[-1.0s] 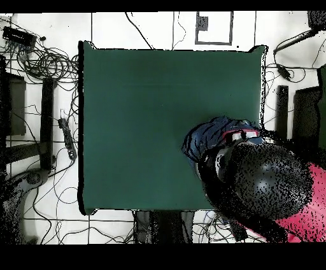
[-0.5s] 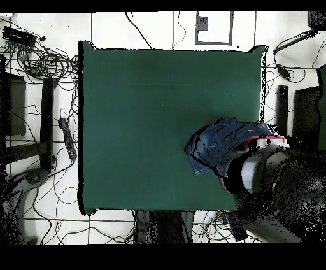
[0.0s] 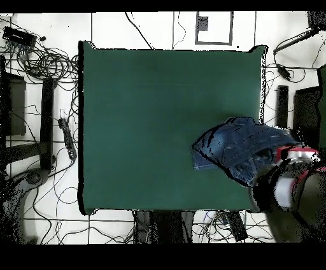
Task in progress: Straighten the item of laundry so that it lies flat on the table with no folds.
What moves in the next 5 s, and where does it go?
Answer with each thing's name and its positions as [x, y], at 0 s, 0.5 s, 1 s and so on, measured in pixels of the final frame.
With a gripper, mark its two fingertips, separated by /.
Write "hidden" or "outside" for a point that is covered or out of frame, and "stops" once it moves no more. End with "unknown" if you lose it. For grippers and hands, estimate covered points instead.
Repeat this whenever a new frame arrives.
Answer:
blue denim jeans: [241, 150] [241, 152] [237, 151] [225, 139] [222, 138] stops
gripper: [289, 164]/[289, 164] [287, 164]/[287, 164] [270, 156]/[270, 156] [268, 137]/[268, 152] [265, 127]/[266, 146] [310, 145]/[307, 166] outside outside outside outside outside

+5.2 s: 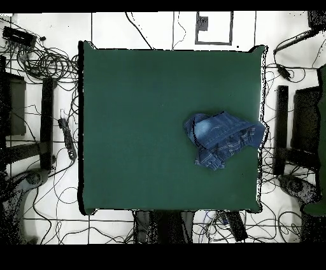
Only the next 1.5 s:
gripper: outside outside outside [314, 158]/[313, 173]

